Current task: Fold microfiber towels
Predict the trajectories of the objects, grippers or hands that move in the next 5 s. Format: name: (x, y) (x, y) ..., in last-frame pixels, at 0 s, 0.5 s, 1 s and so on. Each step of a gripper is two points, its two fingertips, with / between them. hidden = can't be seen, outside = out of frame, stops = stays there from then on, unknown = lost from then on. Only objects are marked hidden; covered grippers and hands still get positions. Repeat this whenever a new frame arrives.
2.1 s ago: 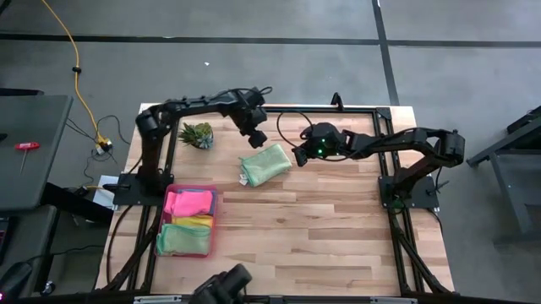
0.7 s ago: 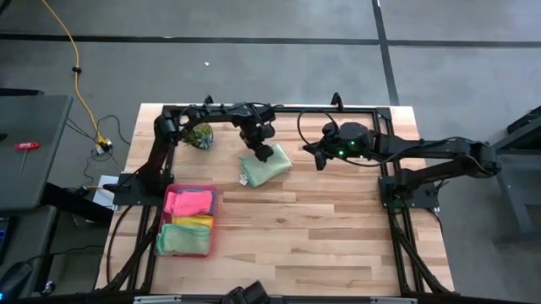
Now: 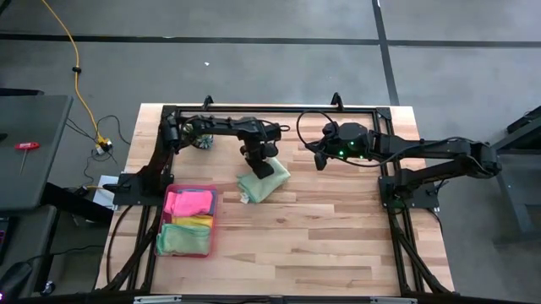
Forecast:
light green microfiber towel: (263, 180) (258, 178) (215, 166) (197, 197) (194, 201) (191, 205) stops
robot's left gripper: (257, 178)/(261, 183) (256, 175)/(256, 175) (210, 166)/(210, 166) (190, 194)/(190, 194) (172, 202)/(172, 202) (187, 205)/(187, 205) (186, 205)/(185, 205) (185, 206)/(185, 206) (193, 196)/(192, 197) (191, 201)/(189, 207) (195, 192)/(190, 204)

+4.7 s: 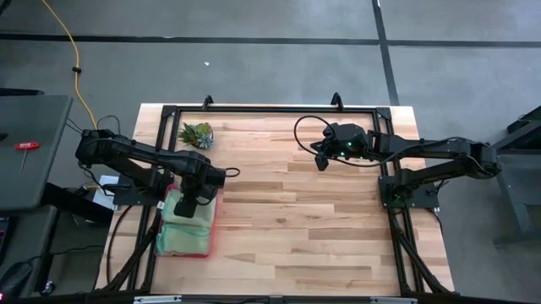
robot's left gripper: (192, 200)/(189, 207) (201, 182)/(196, 195) (197, 187)/(197, 188) (195, 197)/(195, 197) (195, 197)/(195, 197) (220, 145)/(220, 145) (212, 150)/(212, 150) (212, 162)/(212, 162) (214, 169)/(214, 169) (215, 175)/(215, 175) (215, 175)/(215, 175)
robot's right gripper: (311, 145)/(311, 145) (311, 145)/(311, 145) (311, 145)/(311, 145) (312, 146)/(312, 146) (312, 146)/(312, 146) (305, 139)/(305, 139) (302, 145)/(302, 145) (302, 154)/(302, 154) (311, 154)/(311, 154) (311, 165)/(311, 165) (329, 175)/(329, 175)

